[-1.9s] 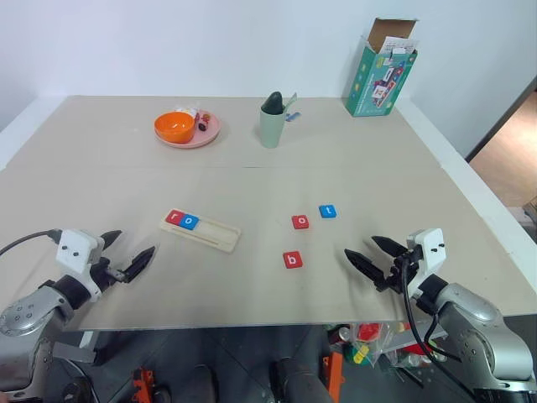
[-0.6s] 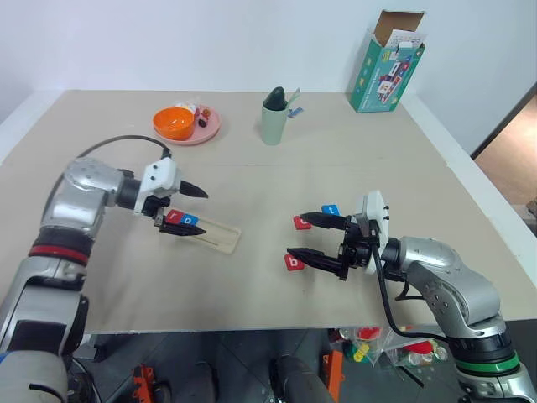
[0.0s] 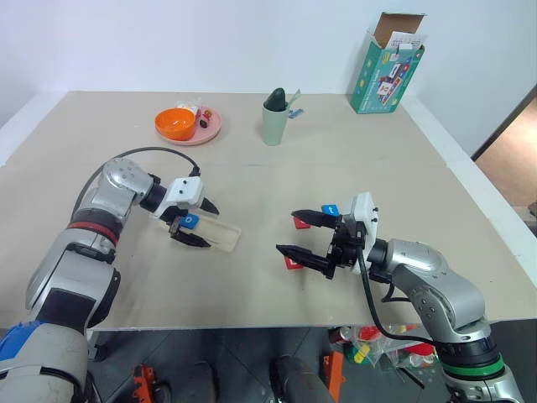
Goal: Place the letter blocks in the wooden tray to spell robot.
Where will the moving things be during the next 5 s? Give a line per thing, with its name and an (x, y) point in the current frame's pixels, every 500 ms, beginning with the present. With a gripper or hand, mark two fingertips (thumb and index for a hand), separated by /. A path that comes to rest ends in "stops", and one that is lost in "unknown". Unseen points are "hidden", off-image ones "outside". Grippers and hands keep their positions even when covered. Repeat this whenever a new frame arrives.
wooden tray: (201, 230) (201, 230) (199, 228) (200, 227) (214, 223) (232, 224) (237, 228) stops
blue letter o block: (189, 222) (190, 222) hidden hidden hidden hidden hidden hidden (223, 224) stops
left gripper: (219, 213)/(211, 246) (221, 220)/(213, 251) (215, 229)/(212, 243) (215, 230)/(214, 240) (230, 226)/(229, 236) (248, 226)/(248, 236) (254, 230)/(256, 240) (254, 226)/(257, 248) (240, 198)/(250, 234) (230, 243)/(245, 284) (225, 248)/(241, 289)
right gripper: (276, 246)/(290, 213) (274, 246)/(292, 213) (272, 249)/(290, 217) (273, 250)/(289, 217) (269, 253)/(286, 219) (268, 254)/(284, 221) (267, 250)/(284, 217) (271, 248)/(289, 215) (289, 228)/(310, 201) (287, 253)/(298, 218) (290, 267)/(291, 238)

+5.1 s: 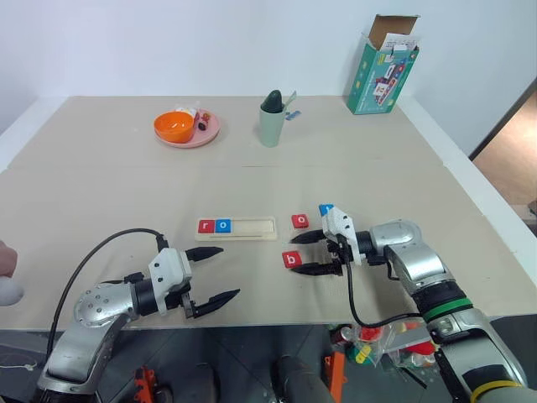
red letter b block: (292, 259) (281, 254) (253, 232) (237, 225) (232, 224) stops
left gripper: (224, 249)/(240, 290) (216, 245)/(236, 282) (198, 234)/(223, 265) (190, 230)/(218, 258) (190, 231)/(218, 259) (190, 233)/(218, 262) (191, 235)/(219, 263) (192, 234)/(221, 262) (200, 225)/(227, 256) (222, 233)/(240, 270) (226, 230)/(243, 269)
right gripper: (290, 269)/(289, 242) (279, 263)/(279, 247) (250, 240)/(252, 224) (234, 233)/(237, 217) (229, 233)/(232, 217) (231, 232)/(234, 217) (229, 235)/(233, 217) (227, 240)/(231, 214) (233, 194)/(246, 169) (279, 201)/(303, 185) (276, 217)/(305, 204)

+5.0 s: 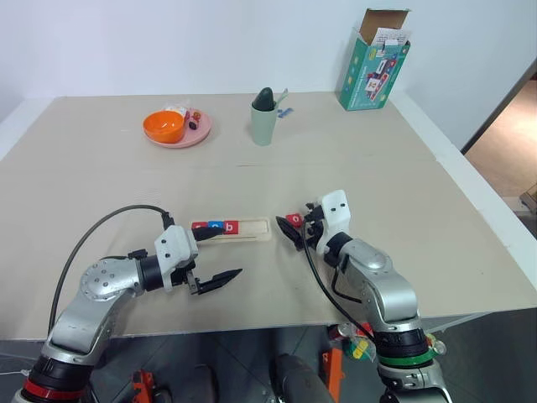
red letter o block: (294, 221) (294, 221) (292, 221) (295, 237) (296, 239) (297, 239) (294, 238) (295, 236) (295, 236) (290, 236) (276, 228)
right gripper: (276, 217)/(305, 204) (274, 221)/(303, 212) (284, 222)/(300, 216) (288, 238)/(307, 229) (295, 239)/(320, 221) (293, 253)/(295, 222) (291, 259)/(288, 226) (289, 245)/(289, 228) (290, 245)/(290, 228) (286, 244)/(288, 228) (271, 236)/(273, 220)
human hand: outside outside outside outside outside (36, 217)/(20, 252) (52, 215)/(36, 247) (60, 220)/(39, 251) (52, 227)/(29, 259) (45, 240)/(18, 273) (18, 233)/(4, 262)

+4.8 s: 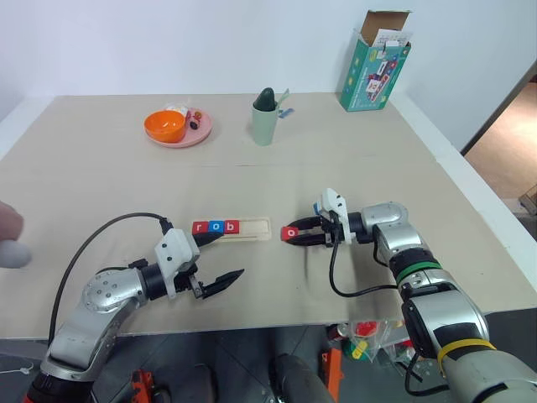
red letter o block: (289, 233) (255, 221) (250, 224) (245, 224) stops
left gripper: (224, 234)/(244, 269) (210, 222)/(235, 254) (207, 223)/(233, 254) (205, 226)/(231, 255) (204, 228)/(230, 256) (204, 228)/(230, 257) (205, 228)/(231, 257) (212, 228)/(236, 261) (222, 226)/(242, 263) (228, 222)/(248, 257) (231, 220)/(252, 254)
right gripper: (285, 241)/(287, 225) (250, 228)/(253, 212) (244, 233)/(248, 216) (239, 233)/(243, 216) (237, 233)/(241, 215) (237, 236)/(242, 213) (237, 238)/(243, 212) (264, 211)/(283, 190) (295, 186)/(325, 175) (306, 201)/(331, 195) (312, 209)/(331, 203)

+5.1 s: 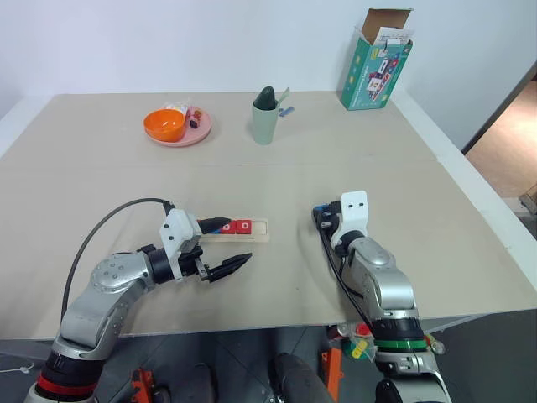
blue letter t block: (321, 211) (296, 231) (298, 234) (299, 235) stops
left gripper: (232, 220)/(253, 254) (227, 225)/(248, 258) (224, 228)/(245, 261) (227, 225)/(248, 259) (229, 226)/(250, 260) (227, 227)/(248, 260) (227, 227)/(248, 260) (227, 226)/(248, 260) (227, 226)/(248, 259) (224, 225)/(247, 258) (227, 223)/(251, 254)
right gripper: (313, 210)/(331, 205) (286, 232)/(305, 225) (278, 233)/(305, 224) (294, 227)/(318, 207) (298, 245)/(304, 216) (294, 249)/(296, 218) (291, 246)/(294, 216) (292, 249)/(294, 218) (293, 249)/(294, 219) (285, 206)/(301, 177) (276, 218)/(303, 199)
human hand: outside outside outside outside (37, 233)/(10, 273) (52, 235)/(24, 272) (58, 238)/(29, 274) (60, 240)/(32, 276) (59, 248)/(27, 283) outside outside

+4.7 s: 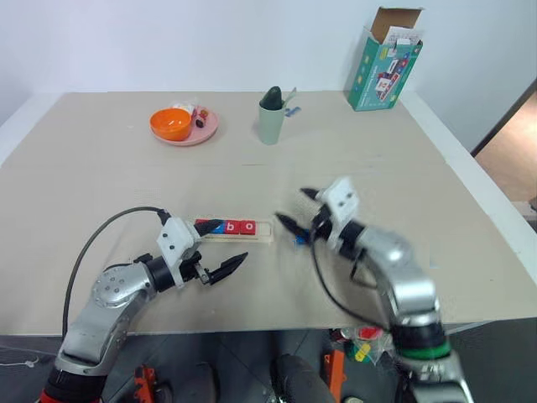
blue letter t block: (304, 237) (302, 235) (301, 234) (302, 234) (305, 233) (306, 229) (306, 229) (305, 230) (309, 232) (309, 230) (315, 228)
left gripper: (224, 222)/(248, 252) (229, 223)/(253, 256) (235, 225)/(257, 259) (237, 226)/(258, 263) (236, 228)/(256, 265) (236, 230)/(255, 267) (238, 230)/(257, 267) (241, 232)/(261, 268) (236, 234)/(256, 271) stops
right gripper: (274, 212)/(300, 189) (277, 222)/(304, 206) (279, 231)/(309, 224) (285, 232)/(312, 228) (295, 234)/(315, 230) (295, 230)/(317, 225) (294, 230)/(315, 217) (294, 234)/(304, 206) (298, 246)/(301, 216) (296, 234)/(303, 206) (274, 212)/(297, 191)
human hand: outside outside outside outside outside outside outside (46, 237)/(18, 275) (83, 230)/(51, 267) (94, 229)/(61, 265) outside

